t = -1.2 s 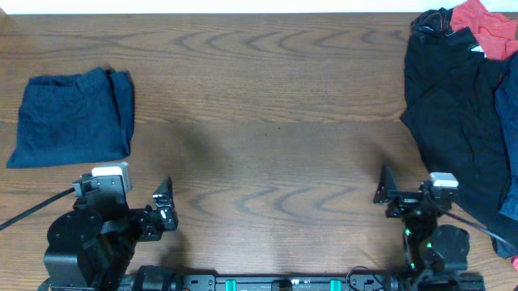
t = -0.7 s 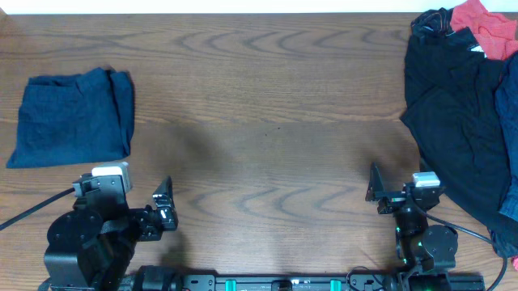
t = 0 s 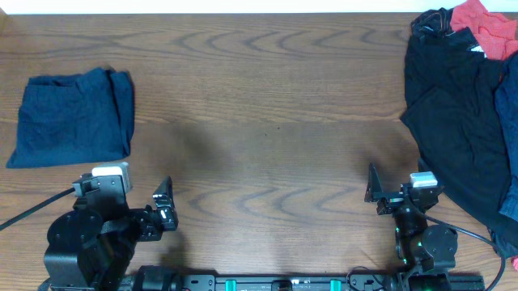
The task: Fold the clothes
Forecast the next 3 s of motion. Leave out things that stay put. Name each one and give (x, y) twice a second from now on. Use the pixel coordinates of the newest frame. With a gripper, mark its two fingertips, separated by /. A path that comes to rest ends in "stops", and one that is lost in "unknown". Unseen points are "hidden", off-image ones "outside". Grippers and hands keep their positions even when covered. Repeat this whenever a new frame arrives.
robot's left gripper: (118, 183)/(170, 180) (117, 183)/(168, 180) (122, 192)/(169, 187) (130, 162)/(174, 158) (136, 166)/(179, 163) stops

